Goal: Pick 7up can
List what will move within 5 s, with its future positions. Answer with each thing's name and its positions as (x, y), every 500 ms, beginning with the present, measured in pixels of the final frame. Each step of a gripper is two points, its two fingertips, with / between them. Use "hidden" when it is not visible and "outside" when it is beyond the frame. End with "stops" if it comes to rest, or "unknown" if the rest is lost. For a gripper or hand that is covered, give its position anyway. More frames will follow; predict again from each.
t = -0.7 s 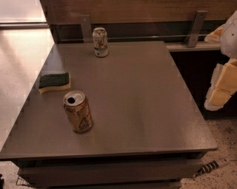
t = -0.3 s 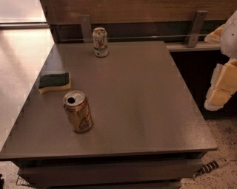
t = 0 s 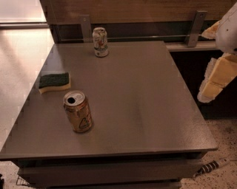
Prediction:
robot gripper: (202, 99)/(203, 35) (172, 70)/(189, 17) (153, 54)/(178, 11) (138, 45)/(168, 9) (127, 44)/(156, 14) (116, 48)/(144, 21) (105, 53)/(131, 28) (98, 54)/(125, 32) (96, 52)/(123, 31) (96, 49)/(123, 30) (93, 48)/(118, 29)

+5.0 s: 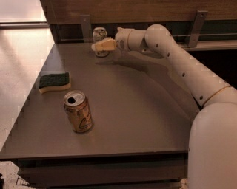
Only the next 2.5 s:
white and green 7up can: (100, 42) (100, 42) (99, 42) (98, 42) (98, 42) (102, 36)
robot gripper: (93, 48)/(118, 29) (92, 46)/(112, 31) (91, 44)/(106, 33) (90, 42)/(100, 35) (90, 42)/(99, 36) (93, 35)/(103, 28)

